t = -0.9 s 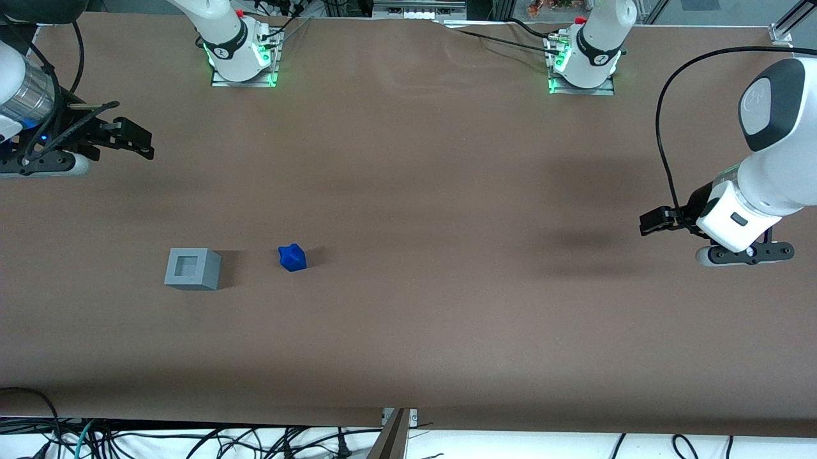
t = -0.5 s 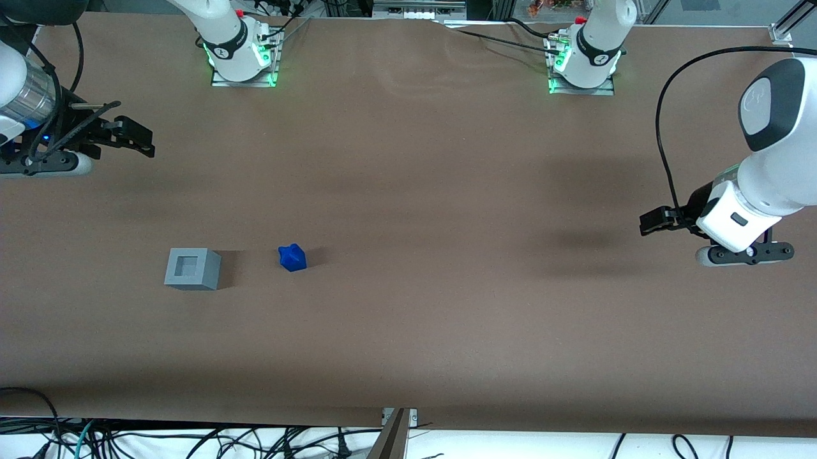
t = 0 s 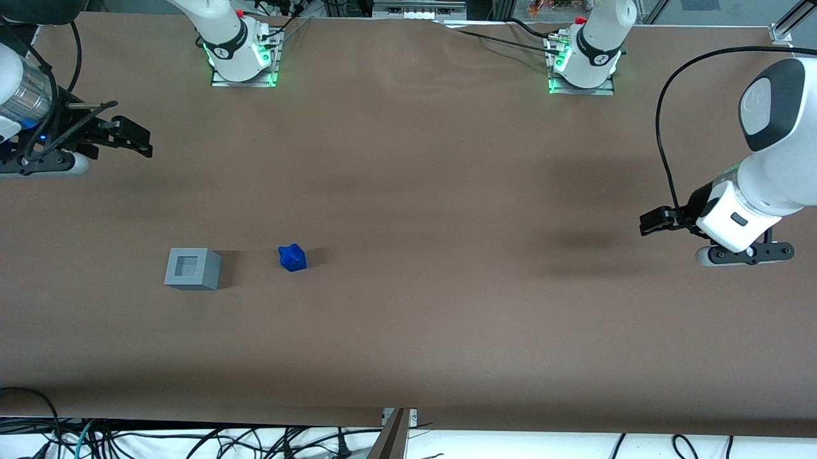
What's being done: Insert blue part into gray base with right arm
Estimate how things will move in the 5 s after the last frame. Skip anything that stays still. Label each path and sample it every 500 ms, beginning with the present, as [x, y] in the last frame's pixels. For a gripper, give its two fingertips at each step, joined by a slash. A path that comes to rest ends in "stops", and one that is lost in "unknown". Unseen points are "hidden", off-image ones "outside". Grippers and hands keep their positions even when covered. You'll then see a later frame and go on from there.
blue part: [292, 258] [292, 258] [292, 258] [292, 258] [292, 258] [292, 258] [292, 258] [285, 258] [254, 259] [211, 258] [168, 258]
gripper: [99, 155]/[147, 153] [96, 154]/[145, 153] [95, 154]/[144, 153] [147, 182]/[192, 176] [240, 240]/[278, 233] [265, 258]/[299, 251] [273, 260]/[302, 254] [279, 260]/[297, 257] [207, 258]/[227, 256] [144, 256]/[165, 257] [151, 257]/[171, 258]

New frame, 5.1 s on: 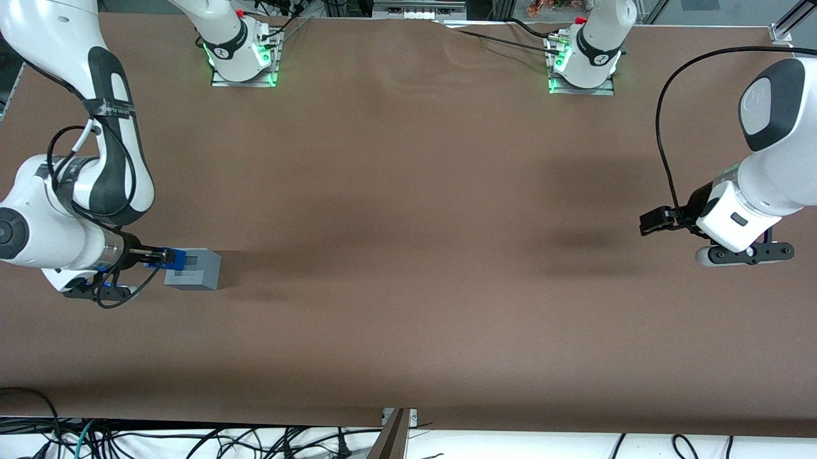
gripper: [153, 258]/[173, 259] [162, 259]/[181, 260] [163, 260]/[183, 261] [166, 263]/[185, 264] stops

